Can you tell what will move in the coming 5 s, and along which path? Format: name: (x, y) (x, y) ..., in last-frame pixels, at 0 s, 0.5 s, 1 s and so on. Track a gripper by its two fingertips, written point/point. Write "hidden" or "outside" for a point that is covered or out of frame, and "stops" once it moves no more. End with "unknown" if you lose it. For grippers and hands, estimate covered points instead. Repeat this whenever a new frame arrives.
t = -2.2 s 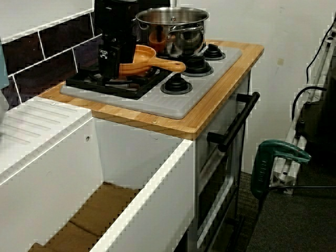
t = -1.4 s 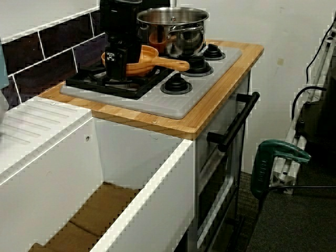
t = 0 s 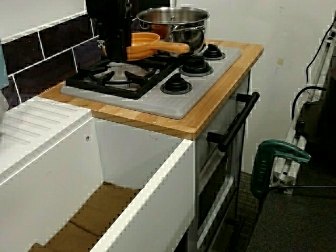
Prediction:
orange frying pan: (138, 47) (140, 28) (142, 9) (155, 1) (176, 1) hidden hidden hidden (128, 31) (130, 41) (133, 50)
black robot gripper: (118, 61)/(121, 56) (118, 39)/(122, 33) (119, 16)/(123, 11) outside outside outside outside outside (104, 40)/(109, 35) (108, 50)/(113, 44) (111, 60)/(116, 53)

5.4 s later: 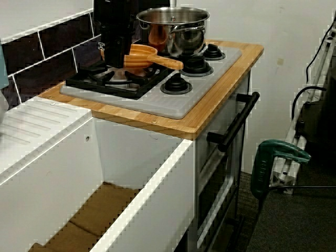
orange frying pan: (135, 58) (135, 59) (136, 60) (136, 60) (136, 60) (136, 60) (136, 60) (136, 60) (134, 59) (131, 58) (128, 57)
black robot gripper: (114, 67)/(119, 61) (117, 64)/(126, 56) (120, 61)/(134, 51) (125, 59)/(143, 47) (138, 60)/(157, 48) (152, 61)/(172, 49) (154, 68)/(174, 55) (153, 77)/(172, 63) (152, 76)/(168, 65) (152, 73)/(163, 65) (151, 70)/(158, 65)

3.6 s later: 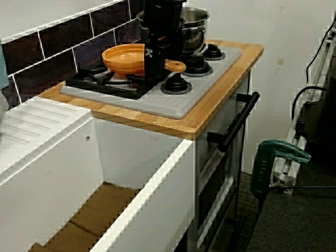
orange frying pan: (136, 60) (133, 59) (130, 58) (127, 56) (130, 42) (134, 24) (149, 12) (162, 4) (163, 5) (159, 7) (153, 10)
black robot gripper: (153, 79)/(172, 65) (152, 76)/(167, 65) (152, 73)/(162, 65) (151, 70)/(157, 65) (155, 56)/(160, 52) (160, 39)/(164, 35) (171, 28)/(175, 25) (180, 20)/(185, 18) (179, 22)/(185, 20) (177, 24)/(182, 22) (173, 27)/(178, 25)

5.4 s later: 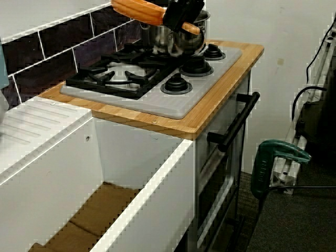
orange frying pan: (148, 13) (140, 26) (133, 40) (126, 52) (126, 57) (125, 62) (123, 63) (120, 64) stops
black robot gripper: (170, 29)/(175, 26) (162, 42)/(168, 39) (155, 55)/(160, 51) (150, 66)/(154, 62) (149, 69)/(154, 65) (149, 73)/(154, 69) (140, 72)/(151, 65) (130, 71)/(146, 59) (130, 60)/(150, 48) (134, 47)/(155, 35) (140, 36)/(160, 26)

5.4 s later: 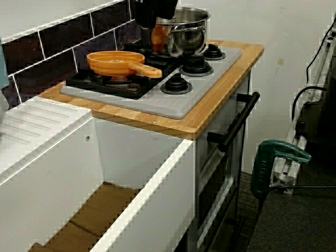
black robot gripper: (145, 28)/(165, 18) (147, 23)/(167, 14) (150, 18)/(169, 11) (141, 22)/(159, 14) (132, 26)/(150, 17) (120, 36)/(139, 27) (110, 46)/(129, 37) (104, 56)/(123, 47) (98, 66)/(117, 57) (97, 77)/(117, 65) (100, 77)/(113, 66)

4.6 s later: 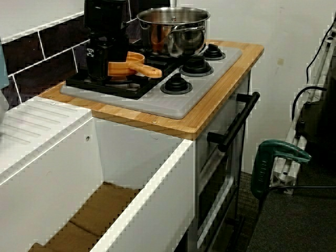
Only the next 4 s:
orange frying pan: (120, 65) (120, 63) (121, 62) (124, 51) (127, 41) (127, 29) (126, 17) (126, 4) hidden
black robot gripper: (98, 80)/(117, 66) (100, 76)/(112, 66) (103, 72)/(108, 67) (104, 62)/(109, 57) (105, 52)/(110, 47) (104, 40)/(109, 35) (101, 26)/(107, 21) (98, 12)/(104, 7) outside

